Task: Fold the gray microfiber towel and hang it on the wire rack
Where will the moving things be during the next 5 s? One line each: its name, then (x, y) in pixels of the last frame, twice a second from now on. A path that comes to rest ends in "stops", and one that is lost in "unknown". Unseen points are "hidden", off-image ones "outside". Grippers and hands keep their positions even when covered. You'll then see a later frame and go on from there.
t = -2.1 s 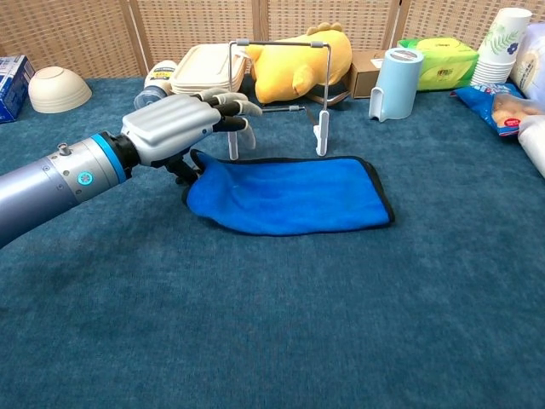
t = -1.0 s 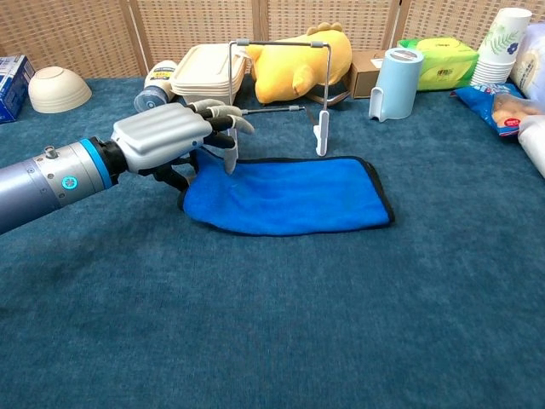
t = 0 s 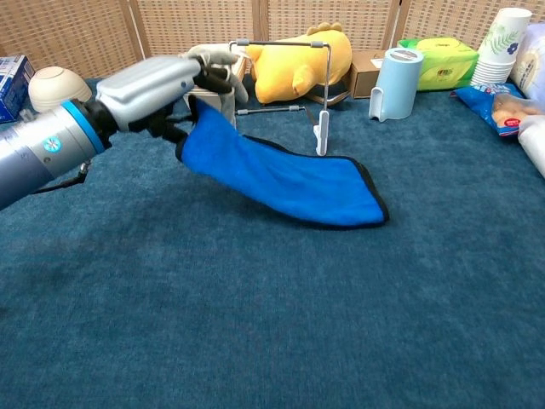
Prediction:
blue microfiber towel: (274, 173) (251, 85) (263, 40) (287, 35) (284, 33) (244, 36) (253, 31) (257, 31) (282, 35) (303, 38) (315, 35)
robot's left hand: (227, 106) outside outside outside outside outside outside outside outside outside outside

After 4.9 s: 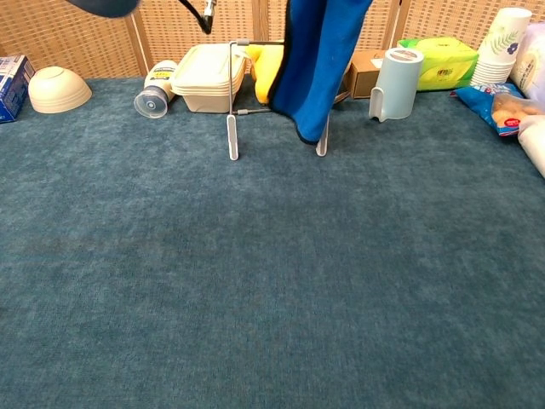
blue microfiber towel: (321, 37) (291, 30) (250, 29) (238, 30) (247, 35) (259, 44) (266, 53) (270, 63) (271, 76) (271, 85) (271, 85)

